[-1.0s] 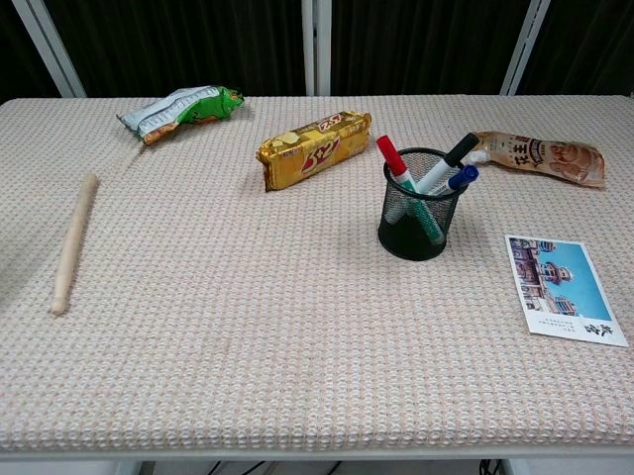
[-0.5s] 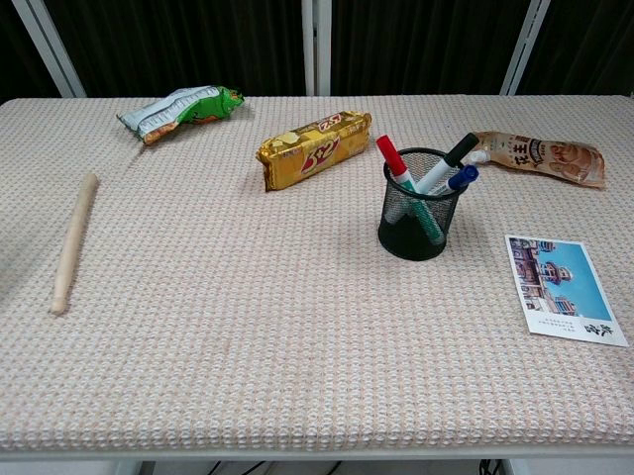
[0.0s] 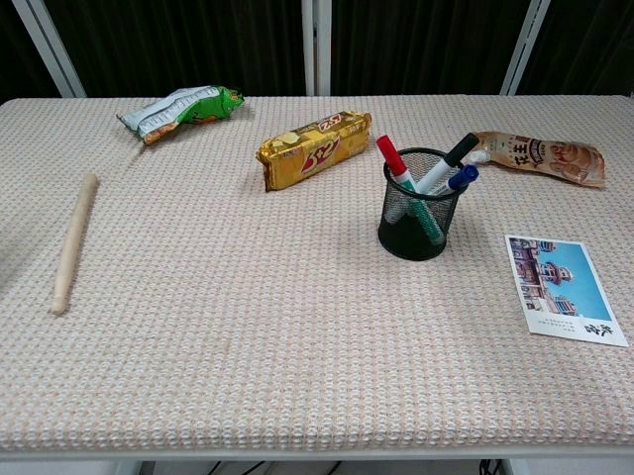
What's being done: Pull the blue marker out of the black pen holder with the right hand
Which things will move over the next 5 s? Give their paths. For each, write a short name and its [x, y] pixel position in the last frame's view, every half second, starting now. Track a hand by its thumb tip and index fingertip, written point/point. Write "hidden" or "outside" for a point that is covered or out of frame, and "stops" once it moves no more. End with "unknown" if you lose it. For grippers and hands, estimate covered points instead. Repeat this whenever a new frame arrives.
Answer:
blue-capped marker: [435, 194] [435, 194] [435, 194] [435, 194] [435, 194] [438, 192] [466, 148] [510, 103] [523, 140] [501, 174] [474, 220]
black-capped marker: [433, 176] [433, 176] [433, 176] [433, 176] [433, 176] [431, 176] [421, 171] [415, 167] [428, 176] stops
right robot hand: outside [507, 200]/[462, 112] [484, 185]/[457, 140] [476, 191]/[455, 157] [468, 193]/[453, 167] [465, 187]/[456, 168] [495, 142]/[488, 122] [541, 98]/[536, 77] [550, 135]/[545, 116] [522, 172]/[516, 155] [512, 219]/[480, 125]

